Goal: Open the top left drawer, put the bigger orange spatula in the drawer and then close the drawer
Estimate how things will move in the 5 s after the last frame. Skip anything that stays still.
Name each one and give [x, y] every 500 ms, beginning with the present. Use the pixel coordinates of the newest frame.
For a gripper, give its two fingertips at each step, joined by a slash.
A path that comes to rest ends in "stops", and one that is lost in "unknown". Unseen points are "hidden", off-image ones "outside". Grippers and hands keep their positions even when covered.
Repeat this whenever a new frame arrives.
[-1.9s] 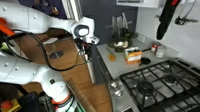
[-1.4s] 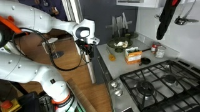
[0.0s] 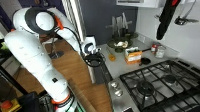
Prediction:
gripper: [99, 65]/[92, 65] [100, 65]/[93, 67] [101, 65]/[95, 68] [102, 67]/[95, 70] [101, 68]/[95, 71] [99, 69]/[92, 71] [97, 67]/[90, 69] [98, 60]/[91, 63] [100, 61]/[93, 61] [102, 65]/[96, 63] [104, 66]/[99, 63]

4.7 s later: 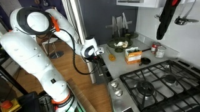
grey cutlery drawer: [104, 71] [104, 71] [103, 71] [103, 71] [101, 72] [99, 72] [98, 72] [97, 73] stops
gripper: [102, 65]/[97, 63] [105, 67]/[100, 63] [105, 69]/[101, 64] [101, 70]/[97, 66] [98, 72]/[93, 67] [96, 74]/[92, 69] [96, 74]/[91, 69] [98, 71]/[92, 67] [98, 70]/[92, 67] [100, 63]/[94, 60] [101, 55]/[94, 54]

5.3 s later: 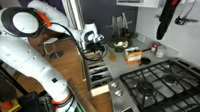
big orange slotted spatula: [111, 55] [111, 55] [111, 55] [111, 55] [111, 55] [111, 55] [111, 55] [110, 56] [108, 57] [105, 58] [102, 60]
gripper: [103, 54]/[95, 54] [104, 52]/[97, 53] [107, 52]/[100, 53] [108, 51]/[101, 52] [111, 52]/[104, 53] [112, 53]/[106, 55] [112, 55]/[108, 55] [112, 55]/[109, 55] [112, 54]/[109, 55] [109, 55]/[106, 55] [103, 60]/[100, 61]

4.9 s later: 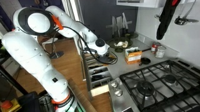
big orange slotted spatula: [104, 59] [97, 61] [97, 65] [98, 69] [98, 72] [98, 72] [98, 72] [98, 72] [99, 72] [100, 72] [97, 70]
gripper: [104, 59]/[102, 59] [99, 63]/[96, 63] [98, 64]/[95, 64] [99, 67]/[96, 67] [103, 65]/[95, 65] [101, 65]/[94, 66] [102, 67]/[94, 68] [102, 68]/[95, 69] [102, 70]/[96, 70] [100, 70]/[98, 70] [98, 69]/[96, 69]

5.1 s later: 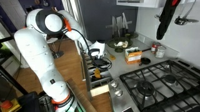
big orange slotted spatula: [97, 70] [92, 69] [92, 69] [93, 69] [93, 68] [94, 67] [94, 65] [95, 64] [95, 66] [95, 67] hidden
gripper: [98, 68]/[96, 68] [93, 67]/[91, 67] [94, 65]/[92, 64] [96, 67]/[94, 66] [97, 68]/[96, 66] [98, 66]/[97, 65] [99, 65]/[98, 64] [99, 64]/[98, 62] [100, 64]/[97, 59] [94, 65]/[89, 61] [95, 68]/[90, 63]

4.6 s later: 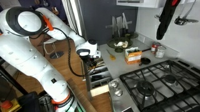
grey cutlery drawer: [97, 73] [97, 73] [97, 73] [97, 73] [96, 73] [96, 73] [96, 73] [96, 73] [96, 73] [98, 72] [101, 72]
gripper: [93, 66]/[88, 61] [95, 69]/[90, 64] [92, 77]/[89, 70] [90, 80]/[86, 73] [85, 83]/[83, 75] [88, 84]/[85, 76] [89, 80]/[85, 72] [80, 81]/[78, 72] [82, 84]/[79, 75] [85, 84]/[82, 76] [94, 81]/[90, 74]

